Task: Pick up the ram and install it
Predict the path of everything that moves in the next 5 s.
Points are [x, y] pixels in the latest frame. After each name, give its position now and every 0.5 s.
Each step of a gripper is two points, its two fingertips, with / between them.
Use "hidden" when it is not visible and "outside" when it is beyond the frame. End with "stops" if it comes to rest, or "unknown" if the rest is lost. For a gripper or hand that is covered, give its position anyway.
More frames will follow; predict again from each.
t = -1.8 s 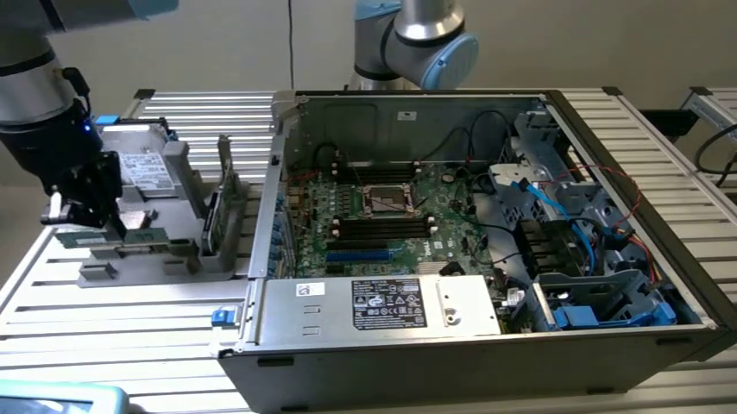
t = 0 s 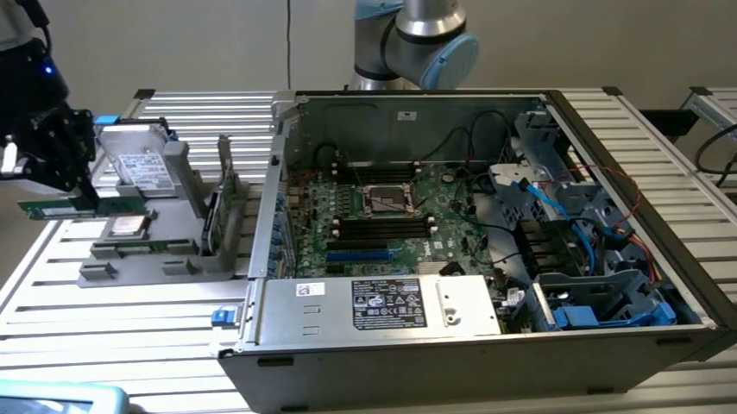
green RAM stick: [83, 208] [76, 197] [69, 185] [61, 174] [59, 169] [63, 169] [75, 169] [95, 170] [117, 170] [139, 170] [160, 169]
gripper: [90, 206]/[89, 208] [83, 201]/[82, 203] [74, 186]/[73, 188] [66, 170]/[65, 172] [65, 166]/[63, 168] [67, 166]/[65, 168] [84, 167]/[83, 169] [105, 168]/[103, 170] [127, 168]/[126, 170] [148, 168]/[147, 170] [170, 167]/[169, 169]

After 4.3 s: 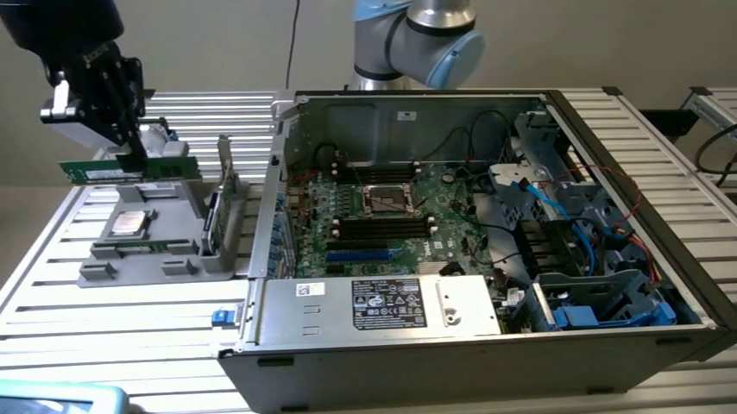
green RAM stick: [131, 170] [152, 169] [172, 169] [191, 168] [214, 168] [236, 167] [258, 167] [281, 167] [302, 166] [323, 165] [345, 166]
gripper: [141, 168]/[140, 170] [161, 167]/[160, 169] [180, 167]/[179, 169] [201, 166]/[200, 168] [222, 166]/[222, 168] [245, 166]/[244, 168] [267, 165]/[267, 167] [289, 165]/[289, 167] [311, 164]/[311, 166] [333, 162]/[333, 164] [354, 161]/[354, 162]

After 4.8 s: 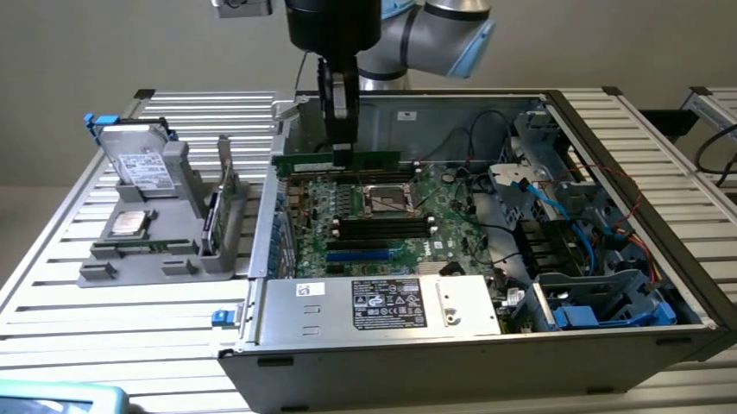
green RAM stick: [336, 164] [358, 167] [379, 170] [389, 170] [400, 170] [395, 169] [390, 168] [385, 167] [382, 168] [382, 172] [382, 175]
gripper: [345, 161]/[346, 163] [367, 162]/[367, 164] [387, 168]/[388, 169] [406, 171]/[406, 173] [405, 165]/[406, 167] [400, 160]/[400, 162] [391, 159]/[391, 160] [390, 160]/[390, 161] [387, 165]/[387, 167] [387, 171]/[387, 173] [387, 171]/[387, 173]

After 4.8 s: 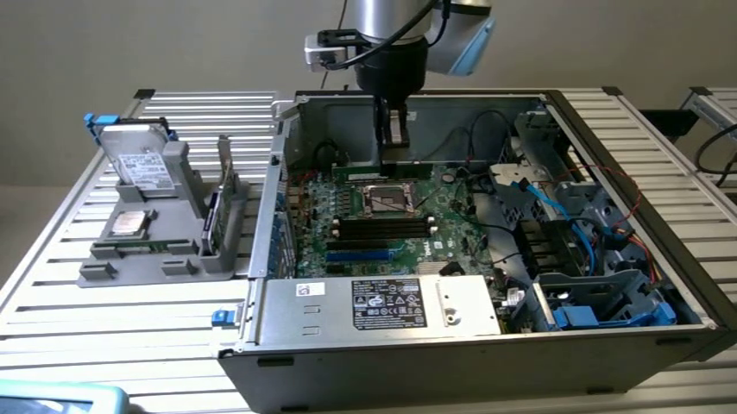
green RAM stick: [382, 175] [382, 175] [382, 175] [382, 175] [382, 177] [381, 179] [381, 183] [381, 188] [382, 193] [382, 198] [382, 204]
gripper: [387, 171]/[387, 173] [387, 171]/[387, 173] [387, 171]/[387, 173] [387, 171]/[387, 173] [387, 172]/[387, 173] [386, 176]/[386, 177] [385, 180]/[386, 182] [385, 187]/[385, 188] [386, 191]/[386, 193] [387, 196]/[387, 197] [387, 200]/[387, 202]

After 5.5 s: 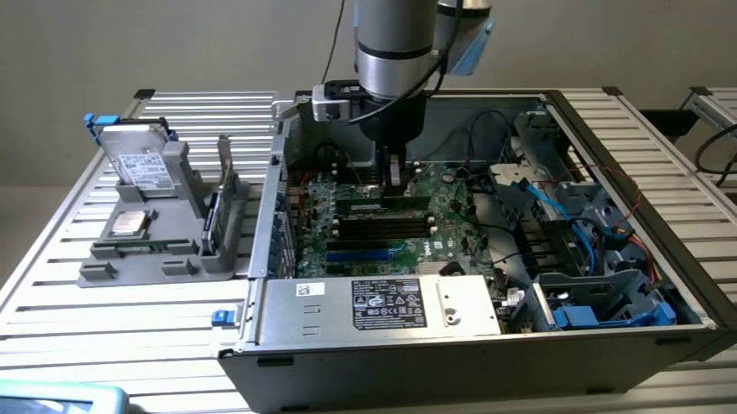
green RAM stick: [382, 206] [383, 208] [384, 210] [385, 212] [385, 216] [385, 217] stops
gripper: [387, 203]/[387, 205] [387, 205]/[387, 206] [387, 206]/[388, 208] [388, 209]/[388, 210] [388, 212]/[388, 214] [389, 214]/[389, 216] stops

